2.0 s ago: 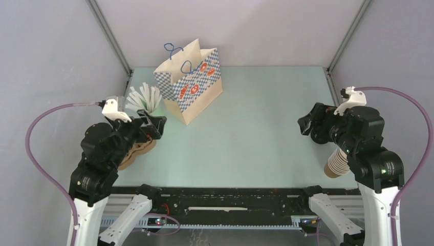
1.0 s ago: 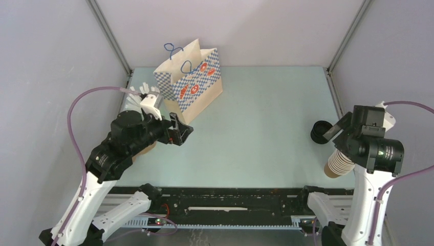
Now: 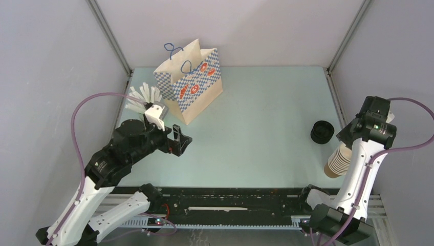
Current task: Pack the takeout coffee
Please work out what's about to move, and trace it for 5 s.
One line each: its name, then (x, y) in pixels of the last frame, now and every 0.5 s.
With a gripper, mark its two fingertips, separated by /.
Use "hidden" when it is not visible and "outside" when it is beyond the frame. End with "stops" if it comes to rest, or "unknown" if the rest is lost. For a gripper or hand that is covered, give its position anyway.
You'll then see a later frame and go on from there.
brown paper cup: (347, 154) (347, 154) (347, 154) (347, 154) (347, 154) (349, 152) (350, 152) (354, 148) (360, 145) (350, 118) (271, 134)
robot's right gripper: (342, 140)/(348, 145) (341, 145)/(344, 148) (342, 145)/(345, 147) (343, 145)/(346, 147) (344, 145)/(348, 147) (345, 143)/(348, 145) (347, 145)/(347, 145) (350, 140)/(350, 140) (357, 138)/(357, 138) (352, 105)/(352, 105) (259, 130)/(259, 130)

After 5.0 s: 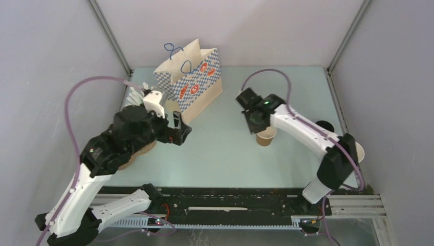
brown paper cup: (266, 135) (246, 141) stops
black plastic lid: (323, 130) (323, 130) (323, 130) (323, 130) (323, 130) (323, 130) (323, 130) (318, 127) (277, 113) (226, 104) (223, 100)
robot's left gripper: (170, 122)/(191, 128) (161, 121)/(182, 127) (157, 122)/(179, 129) (157, 128)/(177, 138) (160, 128)/(181, 139) (162, 127)/(183, 138) (161, 127)/(182, 137) (162, 127)/(182, 137) (174, 120)/(194, 128) (202, 109)/(215, 101) (215, 109)/(221, 98)
robot's right gripper: (257, 131)/(257, 131) (236, 138)/(236, 138) (243, 129)/(253, 126) (300, 125)/(314, 128) (311, 127)/(321, 129) (312, 127)/(318, 128) (315, 127)/(317, 127) (318, 123)/(319, 123) (263, 106)/(263, 106) (228, 95)/(228, 95) (225, 94)/(225, 94)

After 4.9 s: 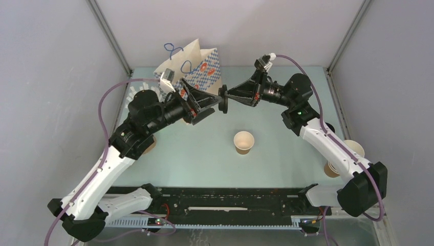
black plastic lid: (223, 99) (224, 102) (223, 106) (223, 106) (226, 112) (238, 131) (244, 139) stops
robot's left gripper: (214, 109)/(221, 98) (218, 109)/(223, 97) (220, 109)/(223, 97) (220, 108)/(223, 99) (218, 114)/(229, 106) (237, 131)/(253, 136) (238, 133)/(252, 139) (239, 131)/(253, 138) (238, 134)/(252, 140) stops
robot's right gripper: (225, 93)/(225, 93) (226, 97)/(225, 97) (225, 101)/(225, 101) (225, 101)/(225, 101) (253, 99)/(258, 109) (280, 133)/(298, 137) (283, 136)/(301, 139) stops

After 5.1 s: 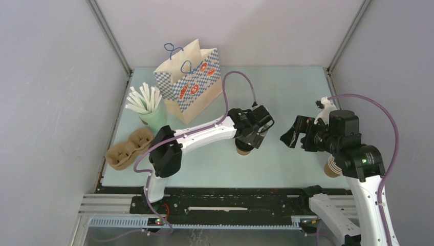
robot's left gripper: (237, 134)/(254, 143) (220, 128)/(239, 131) (228, 145)/(240, 140) (233, 145)/(241, 140) stops
robot's right gripper: (281, 137)/(300, 140) (270, 134)/(287, 136) (255, 137)/(261, 144) (252, 137)/(256, 143) (251, 140)/(254, 146) (252, 141)/(255, 146) (251, 136)/(258, 145) (247, 146)/(253, 153) (248, 145)/(253, 152) (249, 130)/(254, 138) (252, 131)/(257, 140)

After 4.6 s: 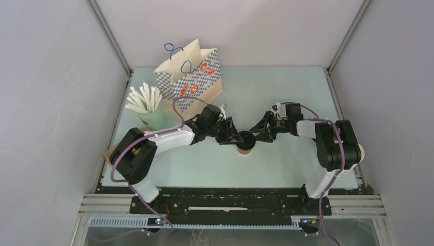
robot's left gripper: (235, 144)/(241, 142) (236, 144)/(242, 143) (236, 145)/(242, 144) (236, 145)/(242, 143) (236, 145)/(242, 143) (236, 145)/(242, 143) (235, 141)/(244, 140) (219, 138)/(236, 136) (207, 125)/(225, 123) (192, 137)/(210, 135) (190, 138)/(208, 136)
robot's right gripper: (249, 132)/(253, 139) (252, 129)/(258, 139) (251, 136)/(254, 142) (249, 142)/(256, 150) (248, 150)/(253, 158) (247, 152)/(252, 159) (252, 132)/(260, 140) (250, 133)/(265, 135) (242, 139)/(259, 133) (238, 140)/(254, 132) (237, 143)/(251, 135)

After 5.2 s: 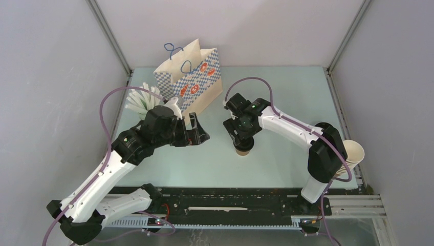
brown paper cup: (243, 144) (243, 144) (256, 132) (280, 121) (295, 113) (295, 113) hidden hidden hidden hidden hidden
black plastic lid: (243, 142) (244, 141) (257, 129) (282, 118) (297, 111) (296, 111) hidden hidden hidden hidden hidden
robot's left gripper: (190, 138)/(208, 136) (190, 138)/(208, 136) (190, 138)/(208, 137) (188, 136)/(206, 134) (168, 116)/(188, 111) (161, 85)/(180, 75) (175, 80)/(190, 75) (167, 81)/(186, 75) (123, 147)/(140, 133) (125, 157)/(139, 143) (126, 155)/(137, 145)
robot's right gripper: (237, 144)/(251, 135) (238, 143)/(251, 135) (253, 127)/(267, 123) (293, 107)/(308, 109) (289, 107)/(307, 111) (262, 103)/(282, 104) (247, 132)/(263, 130) (255, 135)/(270, 135) (253, 138)/(268, 137) (255, 143)/(269, 140) (255, 143)/(270, 141)

